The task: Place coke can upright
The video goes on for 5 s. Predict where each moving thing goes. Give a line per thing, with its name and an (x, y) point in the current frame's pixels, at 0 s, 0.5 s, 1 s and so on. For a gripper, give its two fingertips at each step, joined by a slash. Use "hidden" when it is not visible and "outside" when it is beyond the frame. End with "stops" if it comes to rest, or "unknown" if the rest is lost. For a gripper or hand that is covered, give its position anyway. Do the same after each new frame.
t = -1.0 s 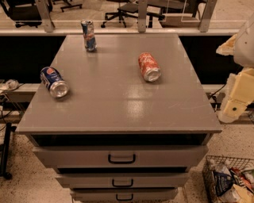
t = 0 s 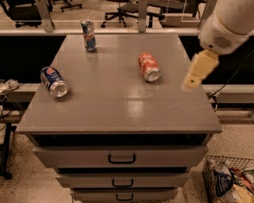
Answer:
red coke can: (149, 67) (149, 67) (149, 67) (149, 67) (149, 67) (148, 63) (148, 56) (148, 49) (150, 42) (158, 50) (161, 57)
robot gripper: (186, 88)/(204, 35) (159, 72)/(185, 35) (138, 66)/(172, 41) (131, 67)/(165, 52) (135, 67)/(156, 59) (137, 63)/(154, 55) (134, 54)/(150, 45) (133, 43)/(148, 36) (134, 30)/(147, 26) (143, 40)/(153, 31) (148, 49)/(155, 37)

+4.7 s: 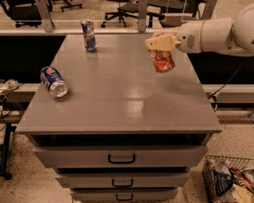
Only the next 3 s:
red coke can: (161, 53) (162, 59) (162, 65) (164, 68) (165, 69) stops
robot gripper: (146, 43)/(155, 33) (148, 52)/(156, 39) (150, 62)/(156, 45) (153, 64)/(158, 48) (154, 67)/(161, 50) (159, 73)/(168, 49) (169, 84)/(185, 42)

